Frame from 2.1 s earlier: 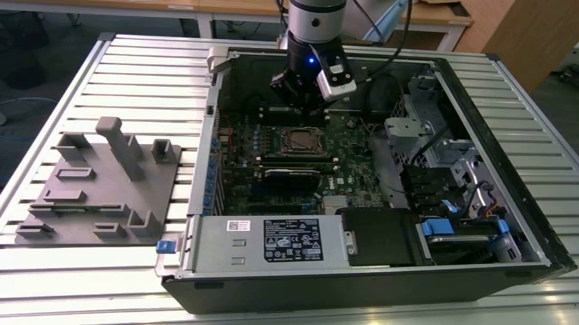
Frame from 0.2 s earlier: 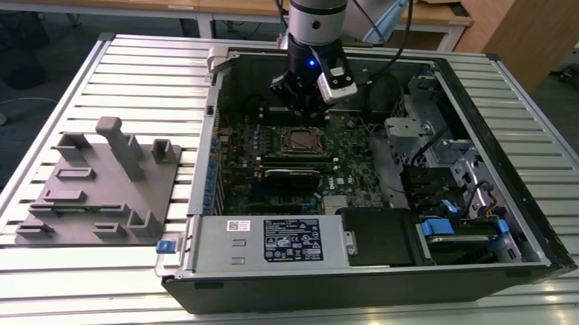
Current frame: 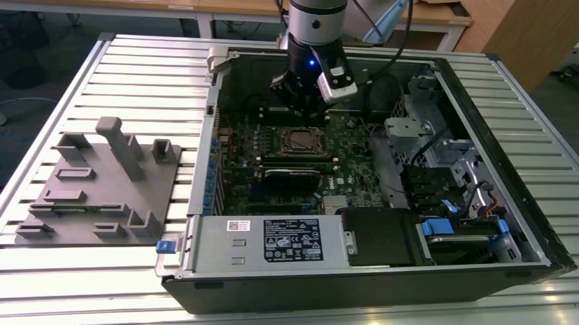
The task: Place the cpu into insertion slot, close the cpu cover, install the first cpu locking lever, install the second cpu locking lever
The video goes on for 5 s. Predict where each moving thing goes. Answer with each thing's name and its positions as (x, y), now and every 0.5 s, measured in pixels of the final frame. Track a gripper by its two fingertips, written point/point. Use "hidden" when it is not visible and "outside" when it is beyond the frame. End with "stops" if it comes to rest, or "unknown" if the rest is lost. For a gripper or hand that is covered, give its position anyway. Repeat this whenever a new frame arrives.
gripper: (305, 131)/(305, 131) (305, 130)/(305, 130) (305, 131)/(305, 131) (305, 132)/(305, 132) (306, 135)/(306, 135) (306, 138)/(306, 138) (306, 141)/(306, 141) stops

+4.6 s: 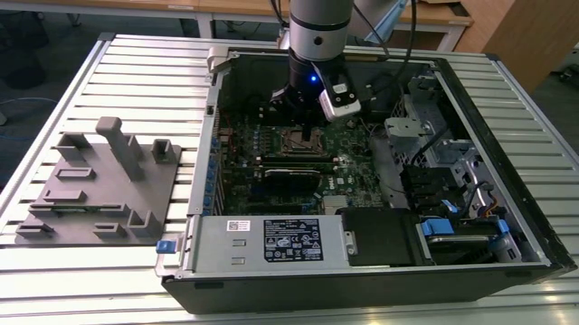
gripper: (306, 144)/(306, 144) (305, 145)/(305, 145) (304, 145)/(304, 145) (302, 146)/(302, 146) (299, 147)/(299, 147) (297, 148)/(297, 148) (294, 149)/(294, 149) (294, 152)/(294, 152) (291, 154)/(291, 154) (286, 156)/(286, 156) (284, 159)/(284, 159)

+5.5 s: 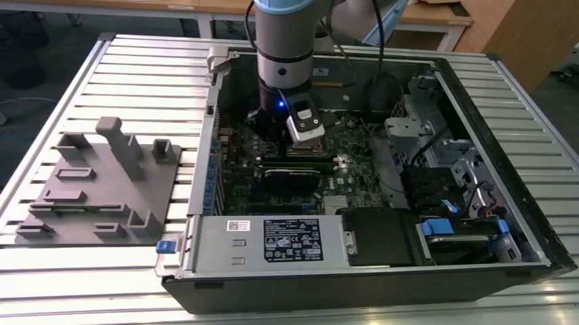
gripper: (284, 160)/(284, 160) (284, 158)/(283, 158) (283, 158)/(283, 158) (283, 159)/(282, 159) (281, 159)/(281, 159) (280, 159)/(280, 159) (280, 157)/(280, 157) (280, 156)/(280, 156) (280, 154)/(280, 154) (281, 149)/(281, 149) (281, 144)/(281, 144)

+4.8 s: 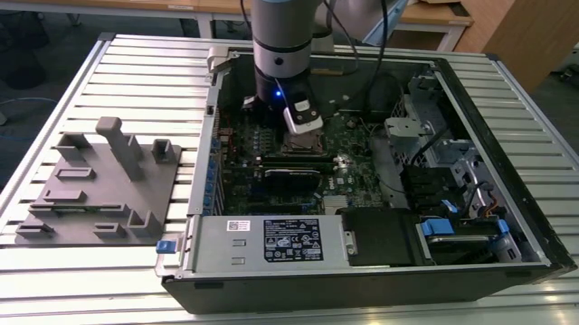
gripper: (281, 146)/(281, 146) (282, 143)/(282, 143) (282, 140)/(282, 140) (285, 140)/(285, 140) (291, 140)/(291, 140) (293, 142)/(293, 142) (293, 144)/(293, 144) (293, 147)/(293, 147) (293, 151)/(293, 151) (292, 154)/(291, 154) (288, 156)/(288, 156)

